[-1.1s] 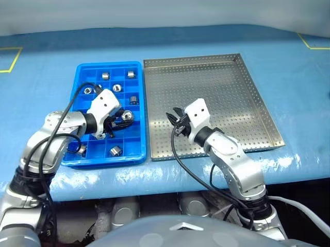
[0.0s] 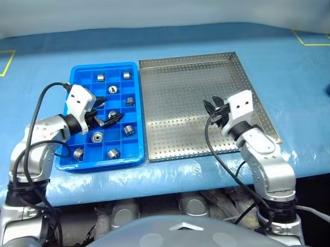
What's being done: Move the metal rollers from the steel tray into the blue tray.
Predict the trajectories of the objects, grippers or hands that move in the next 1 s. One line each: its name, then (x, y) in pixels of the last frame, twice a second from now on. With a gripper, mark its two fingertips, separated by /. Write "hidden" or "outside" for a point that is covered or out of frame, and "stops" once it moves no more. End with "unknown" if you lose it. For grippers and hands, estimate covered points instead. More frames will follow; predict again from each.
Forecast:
left gripper: (107, 99)/(124, 114) (123, 102)/(138, 120) (135, 104)/(149, 123)
right gripper: (204, 100)/(212, 96) (198, 107)/(211, 96) (192, 112)/(208, 97)

